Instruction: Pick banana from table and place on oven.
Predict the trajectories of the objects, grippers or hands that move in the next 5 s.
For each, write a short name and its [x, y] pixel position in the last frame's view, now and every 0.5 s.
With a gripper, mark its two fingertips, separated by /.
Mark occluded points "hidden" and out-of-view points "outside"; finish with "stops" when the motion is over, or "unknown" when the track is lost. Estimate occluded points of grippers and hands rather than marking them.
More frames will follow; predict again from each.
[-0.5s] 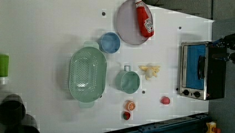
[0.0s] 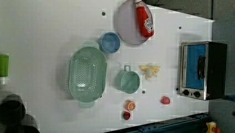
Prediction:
peeled toy banana: [150, 72] [150, 72] [150, 72] [150, 72] [150, 72] [153, 69] [162, 67] [202, 65] [220, 69] [226, 72] [227, 72]
black robot gripper: [223, 98]/[231, 107] [197, 85]/[206, 96] [172, 73]/[181, 85] [159, 63]/[167, 74] [147, 69]/[155, 79] [148, 69]/[155, 75] [156, 66]/[162, 72] [194, 63]/[202, 71] [214, 66]/[222, 74] [221, 69]/[228, 76] [222, 70]/[229, 76]

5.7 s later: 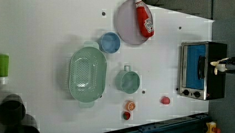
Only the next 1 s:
black robot gripper: [219, 62]/[224, 71] [225, 67]/[234, 76] outside

